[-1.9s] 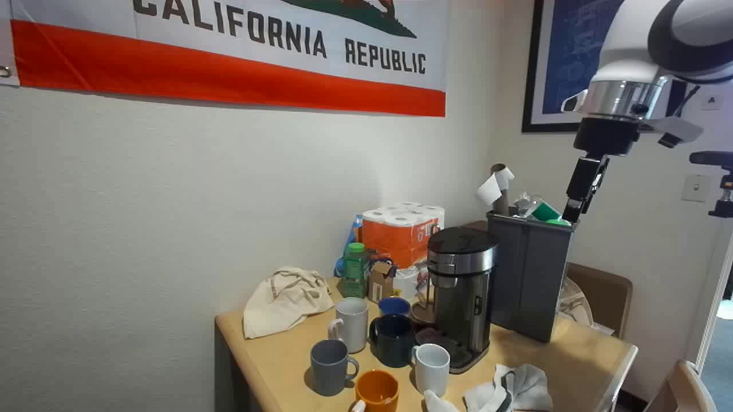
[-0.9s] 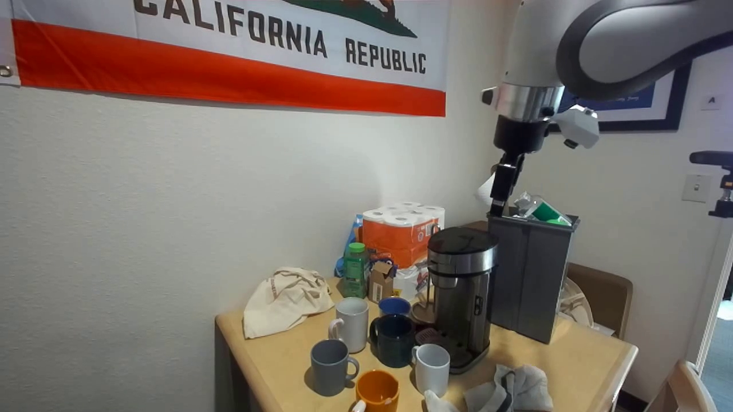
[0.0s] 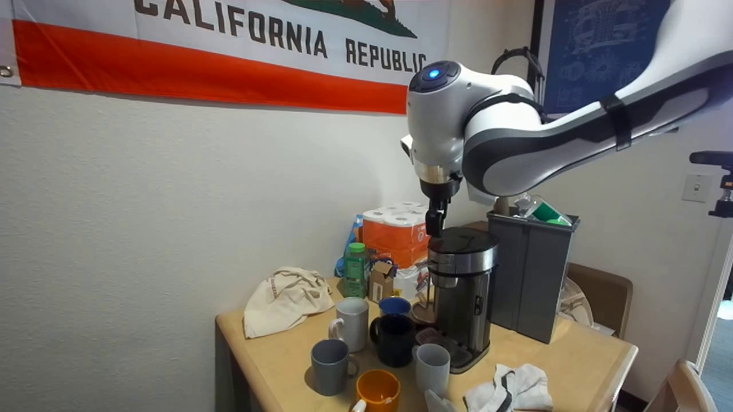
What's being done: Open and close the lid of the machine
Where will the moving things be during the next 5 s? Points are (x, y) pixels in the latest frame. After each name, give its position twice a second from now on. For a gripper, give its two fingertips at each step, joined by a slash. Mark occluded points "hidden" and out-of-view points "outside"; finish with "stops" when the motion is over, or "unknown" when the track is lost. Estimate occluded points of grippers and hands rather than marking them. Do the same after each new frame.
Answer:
gripper: (444, 204)/(436, 235) (436, 217)/(430, 249) (437, 225)/(430, 257) (442, 223)/(434, 255) (443, 221)/(434, 252) (443, 211)/(433, 241) (435, 221)/(424, 251) (436, 224)/(425, 255) (443, 225)/(434, 256) (447, 223)/(439, 254) (453, 215)/(444, 246)

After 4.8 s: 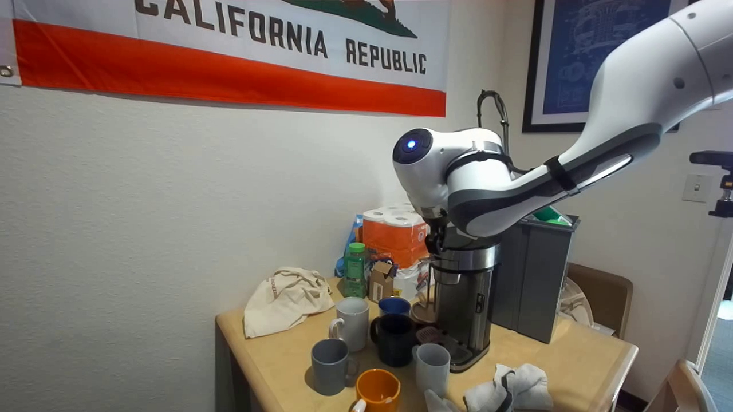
coffee machine lid: (455, 243) (454, 240) (454, 237) (454, 233) (455, 227) (457, 220) (456, 218) (455, 218) (454, 224) (451, 234) (449, 244)
gripper: (450, 219)/(441, 249) (455, 211)/(446, 241) (455, 204)/(446, 234) (455, 195)/(446, 225) (457, 189)/(447, 219) (462, 186)/(452, 216) (458, 190)/(447, 220) (449, 199)/(431, 221) (448, 207)/(428, 222) (450, 229)/(430, 243) (455, 247)/(435, 262)

